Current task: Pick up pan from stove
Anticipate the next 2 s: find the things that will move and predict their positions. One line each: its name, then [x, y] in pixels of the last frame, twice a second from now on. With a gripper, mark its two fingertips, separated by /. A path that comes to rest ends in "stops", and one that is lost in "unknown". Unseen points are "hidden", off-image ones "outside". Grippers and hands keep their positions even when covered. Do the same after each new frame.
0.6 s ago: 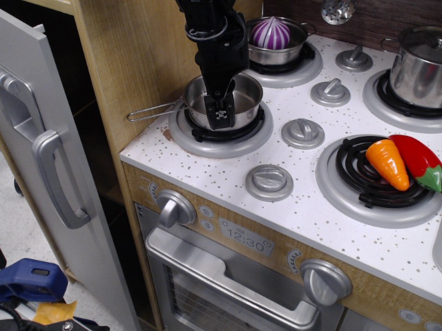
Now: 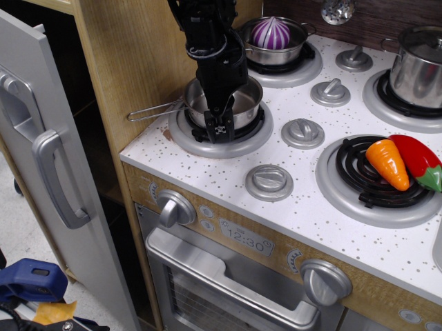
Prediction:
small steel pan with wire handle: [220, 103] [220, 103] [214, 104] [210, 94] [217, 72]
black robot gripper: [221, 142]/[223, 112] [214, 144]/[218, 117] [207, 137]/[210, 125] [207, 124]/[209, 115] [214, 104]/[215, 95]

